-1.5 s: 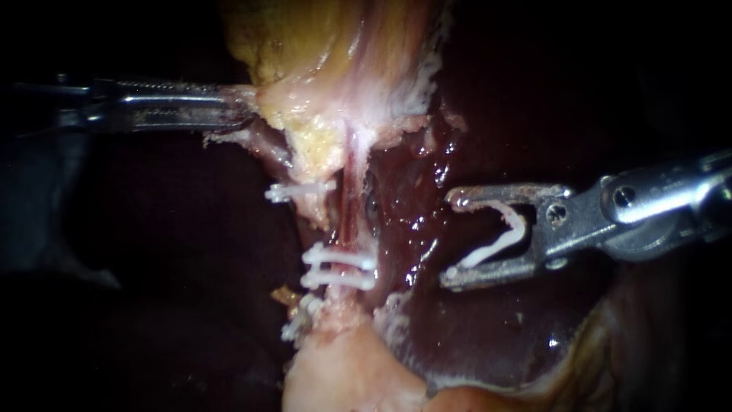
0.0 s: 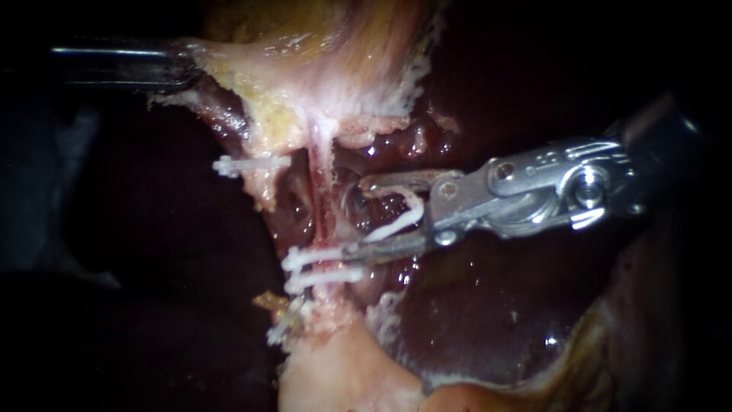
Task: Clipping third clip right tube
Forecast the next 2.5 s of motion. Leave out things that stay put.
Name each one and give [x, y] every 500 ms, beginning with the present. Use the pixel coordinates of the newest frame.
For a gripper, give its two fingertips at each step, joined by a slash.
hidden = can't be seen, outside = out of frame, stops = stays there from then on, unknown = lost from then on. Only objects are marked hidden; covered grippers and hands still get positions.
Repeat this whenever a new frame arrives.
white surgical clip: [393, 214] [355, 199] [327, 194] [318, 193] [315, 193] [311, 192]
right gripper: [363, 184]/[342, 253] [330, 171]/[305, 237] [298, 174]/[274, 231] [282, 179]/[264, 225] [271, 183]/[259, 219] [260, 188]/[254, 213]

